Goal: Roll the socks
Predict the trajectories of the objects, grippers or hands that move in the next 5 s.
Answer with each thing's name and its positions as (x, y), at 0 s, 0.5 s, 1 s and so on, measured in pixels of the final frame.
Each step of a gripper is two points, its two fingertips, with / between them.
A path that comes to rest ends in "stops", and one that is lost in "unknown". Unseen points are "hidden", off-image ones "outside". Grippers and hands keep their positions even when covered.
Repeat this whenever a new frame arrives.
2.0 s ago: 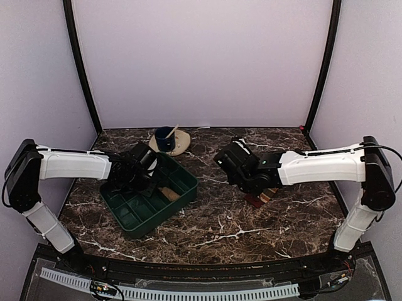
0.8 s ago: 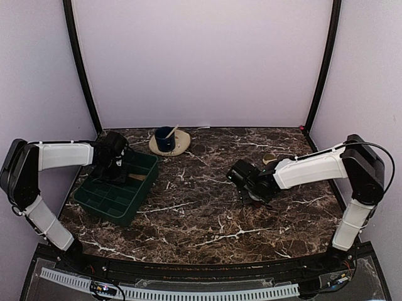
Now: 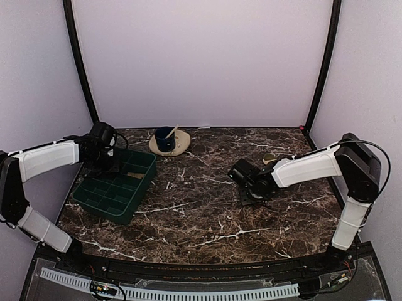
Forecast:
striped sock: (266, 184) (263, 182) (240, 193) (218, 203) (195, 213) (195, 213) (195, 213) (195, 213) (195, 213) (195, 213) (193, 218)
left gripper: (108, 174)/(117, 172) (112, 167)/(116, 163) (128, 167)/(132, 162) (144, 167)/(148, 162) (160, 167)/(165, 161) (177, 177)/(181, 174) (185, 185)/(190, 182) (185, 185)/(190, 182) (184, 186)/(189, 184) (183, 187)/(187, 185) (174, 182)/(179, 178)
right gripper: (244, 204)/(256, 203) (232, 204)/(241, 203) (220, 214)/(230, 216) (208, 225)/(218, 228) (196, 235)/(207, 241) (208, 248)/(219, 253) (205, 262)/(217, 265) (205, 262)/(217, 265) (204, 261)/(216, 264) (204, 258)/(214, 262) (196, 255)/(204, 258)

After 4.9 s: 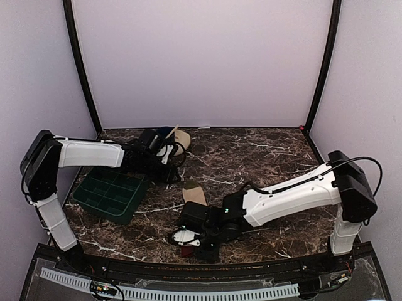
striped sock: (193, 216) (186, 226) (185, 217) (187, 213) (187, 210) (188, 206) (189, 204) (190, 203) (192, 201) (194, 200) (195, 200)
left gripper: (176, 182)/(181, 179) (159, 179)/(164, 173) (157, 177)/(161, 171) (161, 179)/(165, 173) (163, 183)/(167, 176) (165, 186)/(169, 179) (167, 188)/(171, 181) (176, 195)/(181, 188) (185, 205)/(191, 199) (187, 216)/(192, 211) (188, 219)/(194, 214)
right gripper: (199, 257)/(207, 260) (177, 244)/(184, 246) (186, 211)/(193, 214) (192, 197)/(199, 200) (192, 192)/(199, 196) (193, 189)/(199, 193) (195, 186)/(201, 191) (196, 185)/(202, 189) (198, 182)/(204, 186) (201, 181)/(206, 185) (202, 180)/(207, 184)

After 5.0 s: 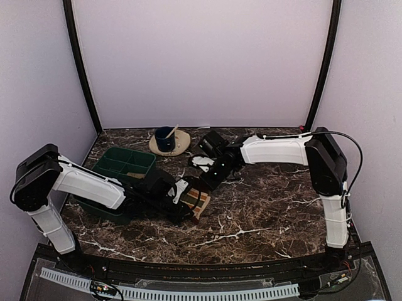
left gripper: (188, 219)/(193, 214) (190, 220)/(196, 215) (190, 220)/(195, 215) (190, 221)/(196, 216) (191, 224)/(196, 218) (191, 226)/(197, 220) (190, 216)/(196, 211) (196, 210)/(203, 204) (195, 210)/(201, 204) (194, 211)/(200, 205) (193, 213)/(199, 206)
right gripper: (202, 180)/(207, 184) (203, 179)/(209, 183) (205, 176)/(210, 181) (208, 176)/(213, 181) (211, 177)/(217, 181) (213, 176)/(221, 181) (217, 165)/(223, 172) (213, 170)/(218, 177) (205, 176)/(209, 183) (202, 182)/(206, 189) (199, 188)/(203, 195)

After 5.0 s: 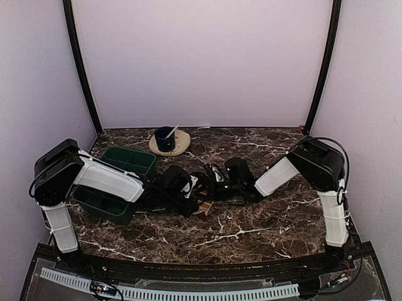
left gripper: (193, 213)/(199, 206) (194, 211)/(200, 206) (195, 211)/(200, 206) (195, 211)/(200, 206) (194, 211)/(200, 205) (192, 210)/(198, 204) (177, 209)/(182, 203) (168, 204)/(173, 199) stops
right gripper: (199, 188)/(202, 196) (202, 182)/(205, 187) (205, 180)/(209, 185) (207, 176)/(211, 181) (208, 175)/(213, 181) (210, 176)/(219, 185) (203, 212)/(214, 226) (192, 227)/(208, 237) (190, 229)/(206, 238) (190, 228)/(206, 236) (193, 225)/(207, 233)

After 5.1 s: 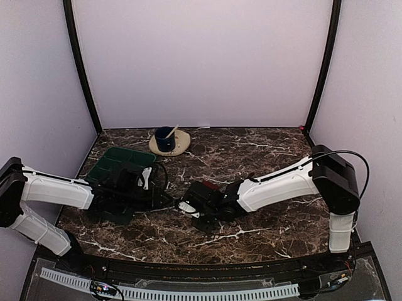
striped sock: (200, 204) (196, 206) (196, 208) (195, 210) (195, 210) (195, 214) stops
left gripper: (169, 204)/(173, 199) (173, 210)/(177, 206) (176, 218)/(181, 214) (179, 222)/(184, 218) (180, 223)/(184, 219) (179, 221)/(184, 217) (184, 224)/(188, 220) (188, 229)/(192, 226) (188, 231)/(193, 227) (189, 229)/(194, 225) (190, 227)/(194, 223)
right gripper: (194, 224)/(208, 232) (193, 224)/(206, 230) (194, 224)/(205, 227) (195, 226)/(203, 228) (195, 224)/(202, 226) (196, 229)/(202, 232) stops

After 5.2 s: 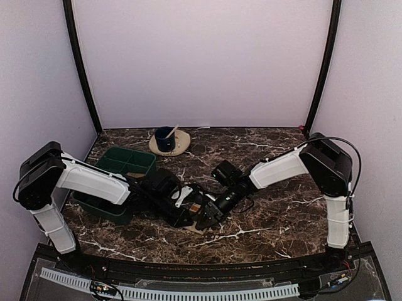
right gripper: (196, 227)/(202, 230) (199, 226)/(205, 228) (201, 222)/(206, 225) (205, 217)/(212, 220) (214, 204)/(225, 208) (218, 190)/(232, 202) (217, 197)/(231, 211) (209, 230)/(222, 238) (206, 241)/(216, 247) (205, 239)/(215, 246) (204, 238)/(214, 245)

